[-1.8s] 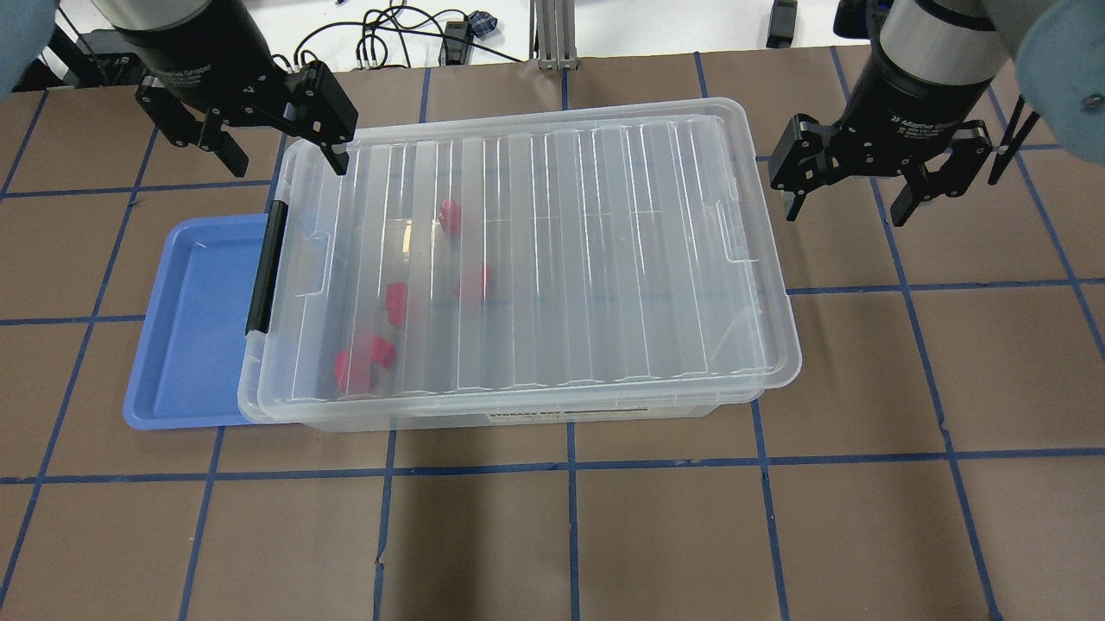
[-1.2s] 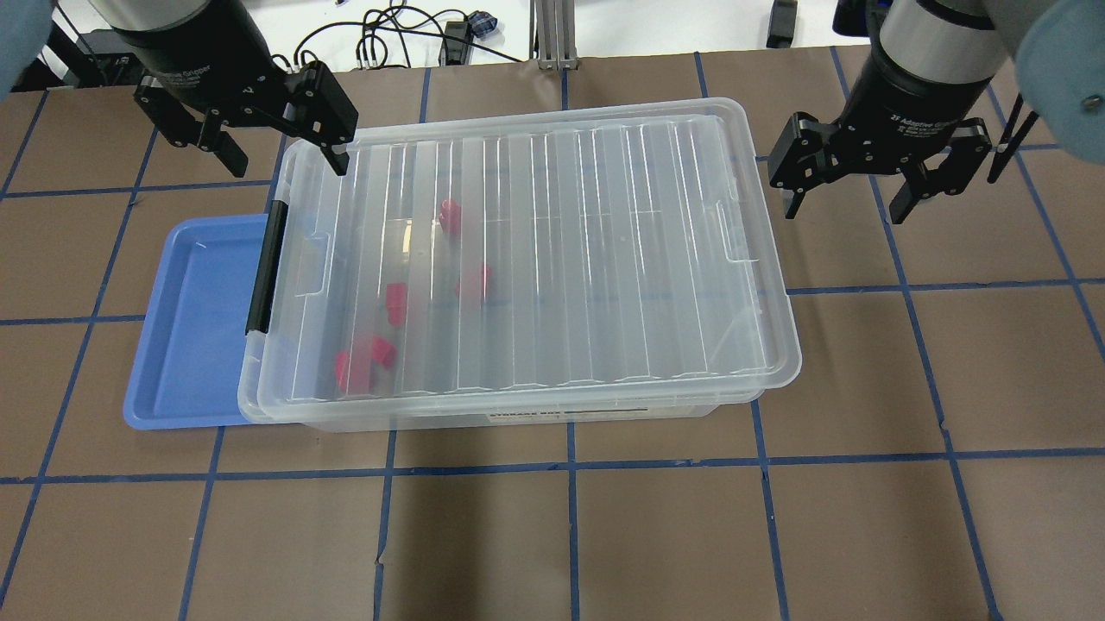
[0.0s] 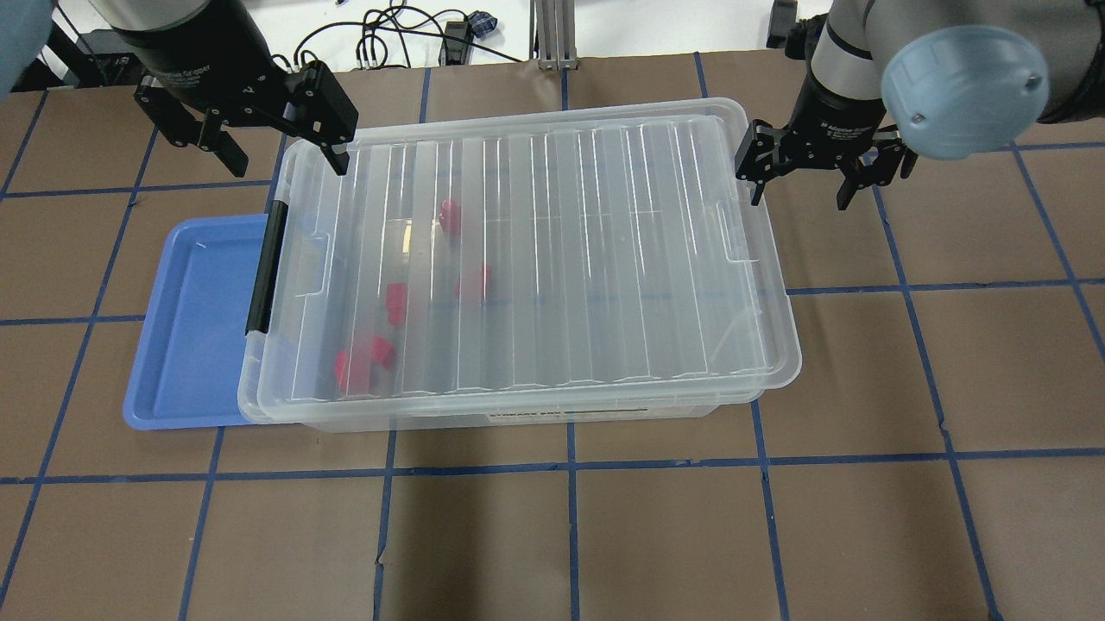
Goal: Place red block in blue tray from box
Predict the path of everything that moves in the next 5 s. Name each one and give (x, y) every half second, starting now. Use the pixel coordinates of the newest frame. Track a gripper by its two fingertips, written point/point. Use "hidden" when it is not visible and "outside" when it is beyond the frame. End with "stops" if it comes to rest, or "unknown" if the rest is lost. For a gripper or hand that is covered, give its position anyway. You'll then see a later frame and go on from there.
clear plastic lid: (523, 255) (536, 254) (549, 253) (580, 250) (627, 246) (663, 243) (686, 242) (695, 242) stops
robot's left gripper: (249, 170)/(341, 167) (244, 177)/(337, 175) (260, 198)/(348, 195) (245, 213)/(336, 211) (239, 215)/(330, 214) (271, 211)/(353, 211) (293, 222)/(369, 221) (330, 237)/(398, 233) (343, 247)/(408, 241) (351, 265)/(415, 254) (361, 287)/(422, 279)
robot's right gripper: (758, 199)/(837, 204) (749, 213)/(824, 217) (760, 210)/(834, 213) (806, 201)/(881, 203) (852, 196)/(928, 193) (886, 193)/(963, 186) (912, 193)/(988, 184) (919, 193)/(996, 185) (932, 177)/(1014, 168) (953, 177)/(1048, 169) (943, 186)/(1038, 180)

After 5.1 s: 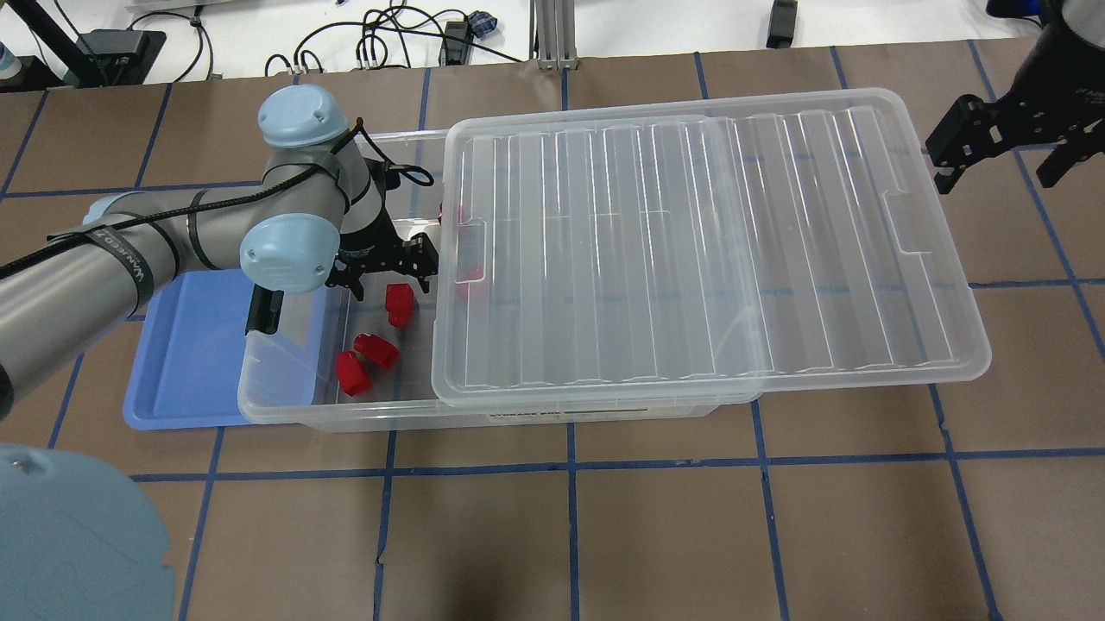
red block: (399, 304) (399, 304) (394, 288) (378, 259) (328, 222) (220, 217) (177, 256) (207, 292) (227, 300) stops
robot's left gripper: (364, 294)/(424, 286) (378, 308)/(423, 304) (389, 296)/(411, 294) (379, 270)/(402, 269) (332, 228)/(358, 226) (213, 218)/(239, 217) (165, 259)/(187, 259) (207, 297)/(227, 298) (194, 286)/(230, 287) (182, 232)/(243, 231) (237, 178)/(317, 176)
robot's right gripper: (944, 186)/(1039, 179) (943, 186)/(1038, 180) (942, 185)/(1037, 179) (944, 186)/(1040, 179) (943, 190)/(1039, 184) (942, 190)/(1037, 184) (946, 188)/(1042, 182) (948, 187)/(1043, 181) (955, 169)/(1051, 162) (971, 176)/(1064, 174) (971, 180)/(1058, 179)

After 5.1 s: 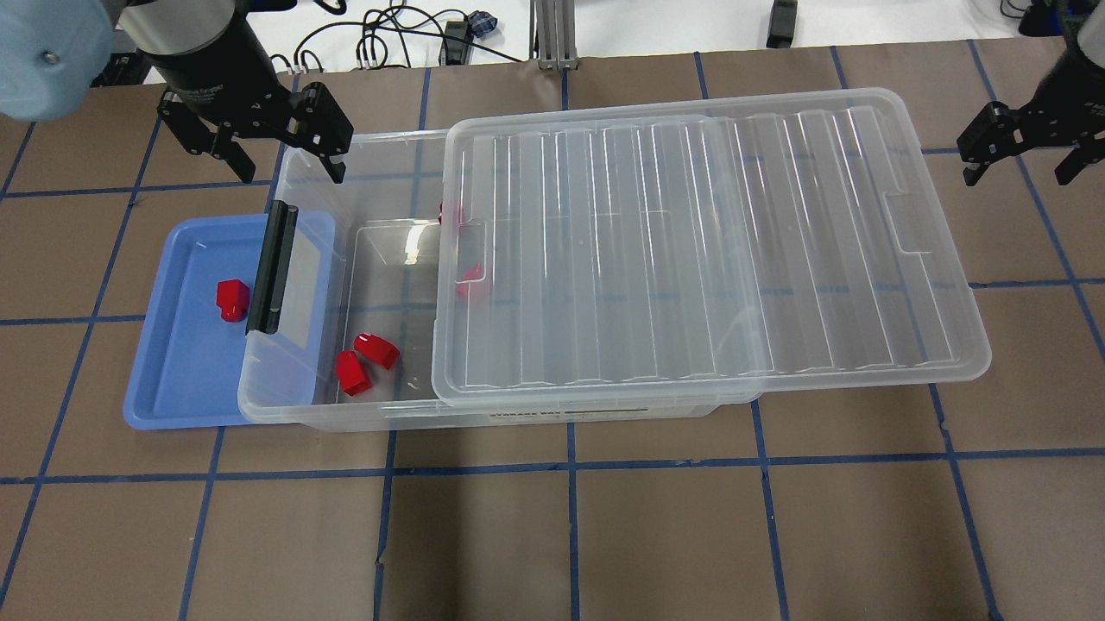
clear plastic lid: (696, 242) (696, 242) (683, 243) (635, 246) (575, 251) (542, 256) (530, 257) (521, 257) stops
robot's left gripper: (253, 177)/(335, 176) (252, 185)/(336, 185) (241, 180)/(327, 179) (239, 181)/(325, 180) (236, 183)/(321, 181) (233, 181)/(319, 179) (233, 177)/(318, 175) (233, 177)/(319, 174) (233, 174)/(319, 171) (233, 173)/(321, 168) (226, 167)/(314, 165)
robot's right gripper: (972, 178)/(1057, 177) (961, 199)/(1042, 199) (938, 221)/(1016, 221) (887, 219)/(963, 216) (825, 220)/(900, 218) (793, 225)/(868, 221) (780, 228)/(854, 222) (773, 228)/(846, 223) (788, 221)/(868, 214) (807, 225)/(900, 224) (798, 234)/(895, 233)

